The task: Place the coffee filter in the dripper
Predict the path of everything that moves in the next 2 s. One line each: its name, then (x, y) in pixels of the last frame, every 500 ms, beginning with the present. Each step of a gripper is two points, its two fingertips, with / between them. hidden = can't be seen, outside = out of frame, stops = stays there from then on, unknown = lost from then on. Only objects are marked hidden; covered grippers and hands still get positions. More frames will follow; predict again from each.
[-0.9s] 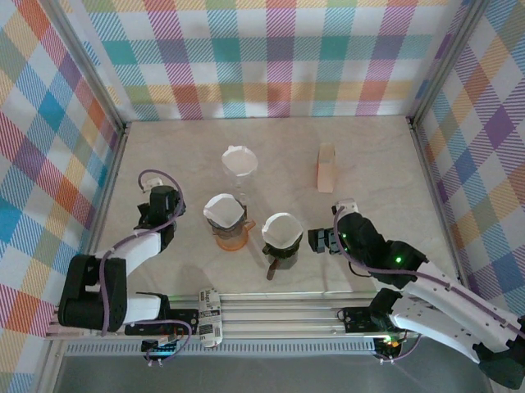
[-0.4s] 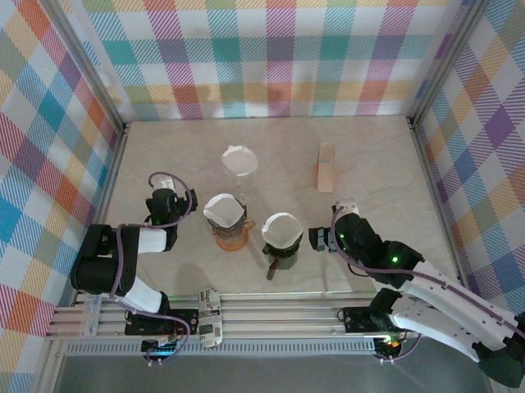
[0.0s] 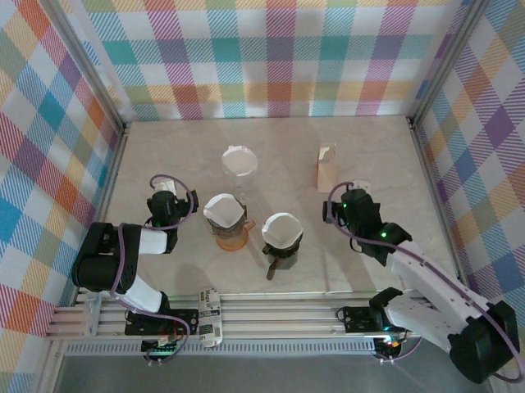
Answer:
robot's right gripper: (330, 204)/(361, 205) (349, 197)/(378, 199) (347, 187)/(374, 187) stops

